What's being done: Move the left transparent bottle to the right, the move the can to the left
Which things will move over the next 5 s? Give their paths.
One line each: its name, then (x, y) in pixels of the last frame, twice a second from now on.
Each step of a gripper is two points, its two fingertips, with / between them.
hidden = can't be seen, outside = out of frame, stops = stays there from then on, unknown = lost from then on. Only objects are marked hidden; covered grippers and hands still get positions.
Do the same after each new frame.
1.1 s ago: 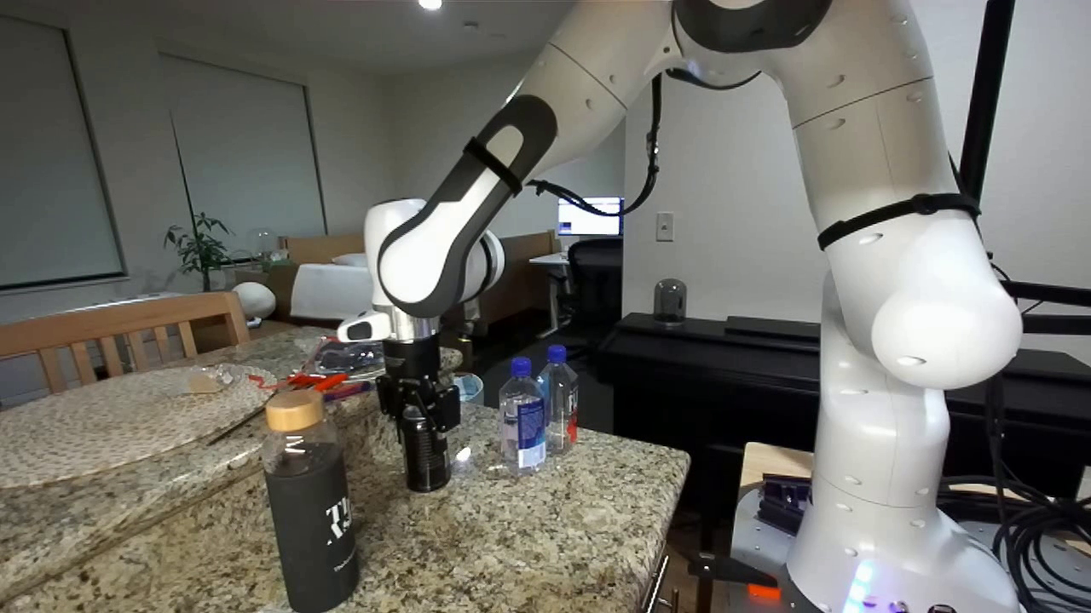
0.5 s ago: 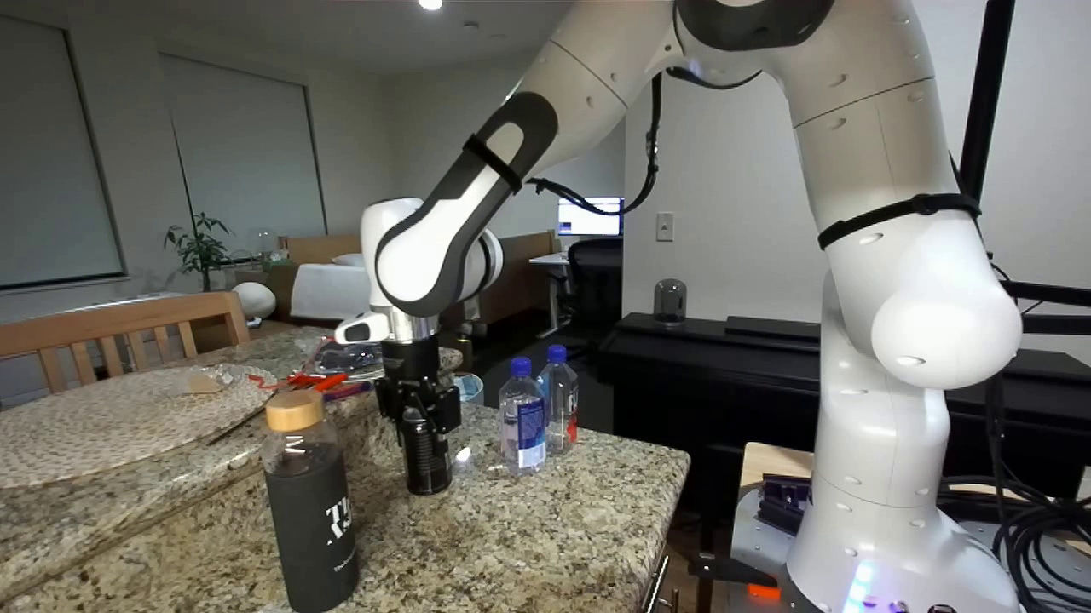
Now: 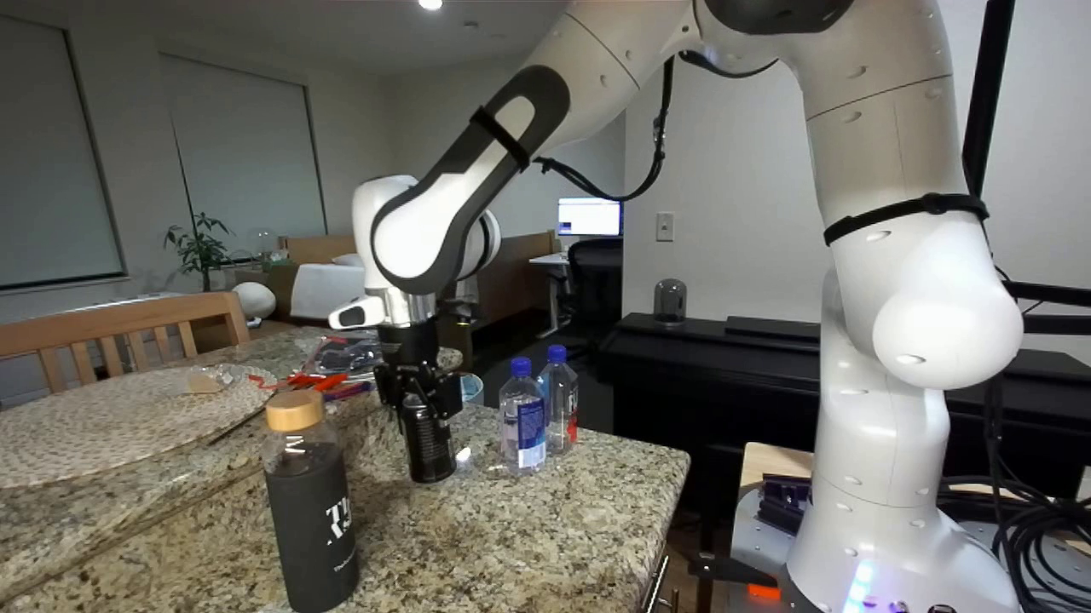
black drink can: (426, 438) (431, 433) (453, 450) (455, 490) (428, 530) (420, 570) (415, 599) stops
gripper: (410, 433)/(442, 442) (412, 426)/(445, 435) (433, 442)/(471, 451) (430, 480)/(477, 492) (399, 520)/(453, 535) (389, 562)/(452, 576) (381, 591)/(445, 606) (383, 597)/outside (385, 598)/outside (387, 598)/outside (378, 589)/(460, 609)

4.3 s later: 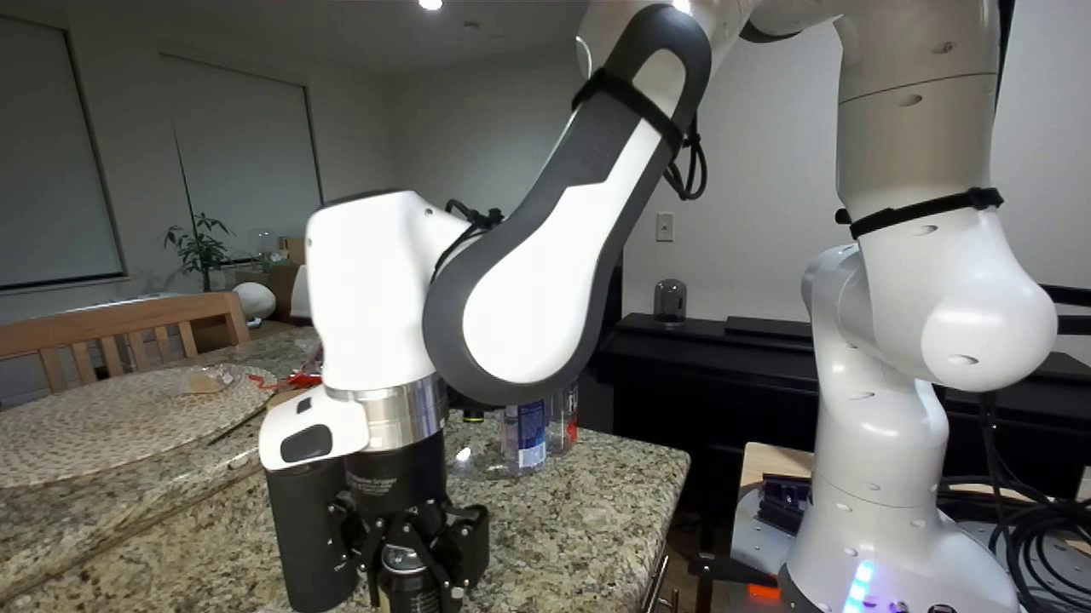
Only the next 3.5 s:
gripper: (386, 598)/outside (385, 595)/(455, 611) (376, 586)/(460, 607) (363, 557)/(446, 581) (396, 478)/(464, 504) (420, 411)/(457, 444) (442, 384)/(446, 418) (465, 368)/(442, 398)

